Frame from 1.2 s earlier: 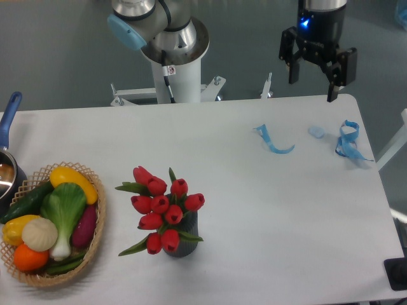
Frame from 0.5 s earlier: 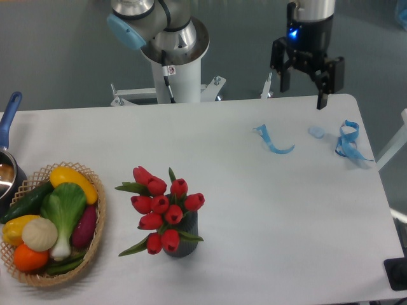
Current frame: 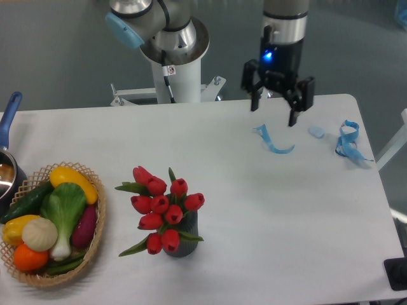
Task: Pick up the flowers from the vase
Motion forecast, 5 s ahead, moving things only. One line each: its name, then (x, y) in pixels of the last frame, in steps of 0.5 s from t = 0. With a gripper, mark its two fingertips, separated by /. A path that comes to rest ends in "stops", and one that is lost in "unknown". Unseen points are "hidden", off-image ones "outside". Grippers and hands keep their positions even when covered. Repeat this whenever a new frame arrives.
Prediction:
red tulip bouquet: (165, 212) (165, 212) (165, 212) (165, 212) (165, 212) (165, 213) (167, 212) (173, 194) (183, 161) (244, 144) (302, 137)
gripper: (293, 121)/(257, 108) (251, 164)/(217, 146) (217, 192)/(185, 167) (196, 210)/(167, 183) (189, 220)/(160, 191) (178, 220)/(162, 203) (174, 217)/(166, 208) (176, 206)/(165, 197) (186, 176)/(173, 168) (226, 145)/(210, 138) (305, 159)/(289, 153)

